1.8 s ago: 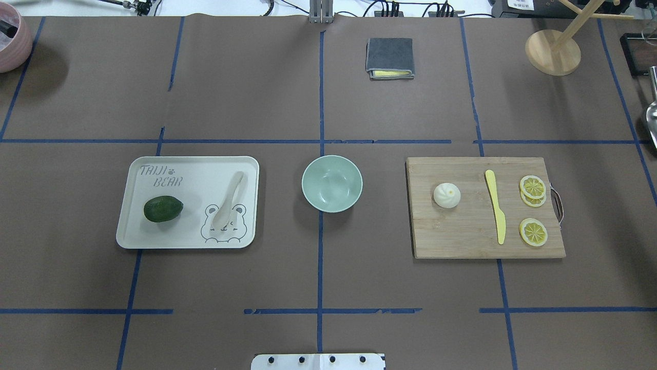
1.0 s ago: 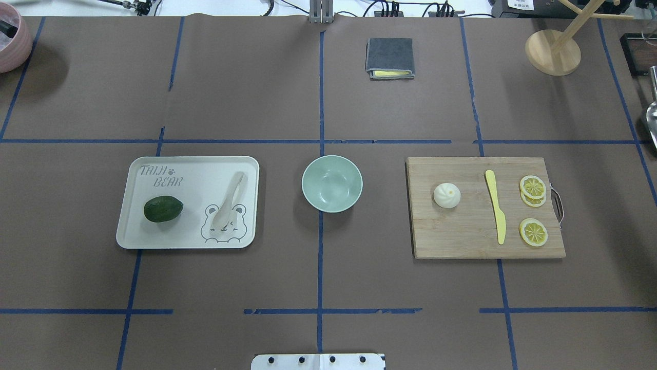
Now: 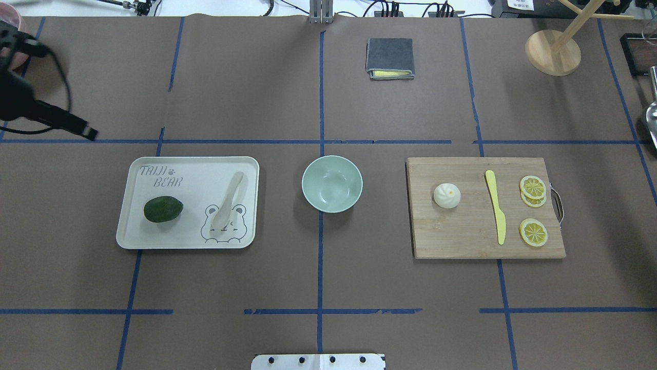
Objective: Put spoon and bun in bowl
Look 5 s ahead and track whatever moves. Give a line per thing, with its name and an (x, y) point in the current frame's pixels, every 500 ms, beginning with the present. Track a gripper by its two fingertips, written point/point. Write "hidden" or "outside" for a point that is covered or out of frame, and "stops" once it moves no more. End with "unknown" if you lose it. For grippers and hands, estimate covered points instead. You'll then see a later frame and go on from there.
white soup spoon: (227, 203) (227, 203) (227, 203) (227, 203) (227, 203) (228, 202) (259, 185) (305, 164) (329, 159) (331, 168) (333, 176)
robot's left gripper: (61, 127)/(93, 138) (191, 162)/(225, 172) (213, 179)/(244, 189) (216, 184)/(245, 194) (222, 187)/(241, 194) (231, 188)/(237, 190) (263, 171)/(269, 172) (315, 145)/(321, 146) (330, 145)/(337, 146) (317, 158)/(329, 160) (299, 156)/(335, 160)
robot's right gripper: outside outside outside outside outside outside outside outside outside (618, 150)/(649, 145) (559, 151)/(591, 150)

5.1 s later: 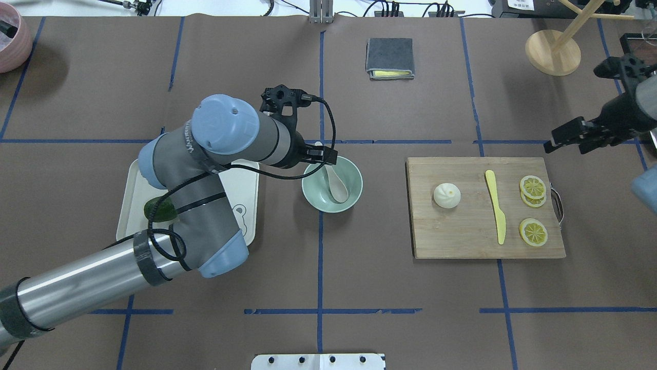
white steamed bun: (447, 195) (447, 195) (447, 195) (447, 195) (446, 195) (436, 194) (396, 189) (335, 190) (324, 189) (329, 190) (340, 197)
robot's left gripper: (293, 155)/(329, 159) (231, 137)/(267, 146) (189, 127)/(227, 141) (186, 129)/(224, 142) (184, 129)/(223, 142) (184, 129)/(223, 142) (175, 128)/(214, 142) (157, 126)/(197, 140) (152, 125)/(192, 139) stops
robot's right gripper: (547, 149)/(580, 150) (466, 152)/(502, 157) (429, 175)/(466, 180) (432, 187)/(467, 192) (431, 192)/(463, 196) (441, 194)/(447, 195) (394, 187)/(399, 188) (331, 187)/(335, 188) (323, 185)/(327, 187) (326, 186)/(330, 188) (320, 179)/(350, 192)

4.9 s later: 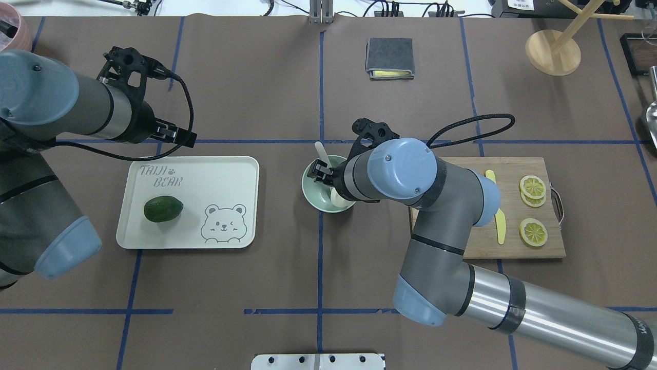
robot's left gripper: (151, 126)/(191, 140) (135, 124)/(174, 142) (70, 105)/(107, 128) outside outside outside outside outside outside outside outside
robot's right gripper: (319, 179)/(348, 192) (339, 174)/(375, 191) (426, 171)/(463, 185) (551, 162)/(590, 168) outside outside outside outside stops

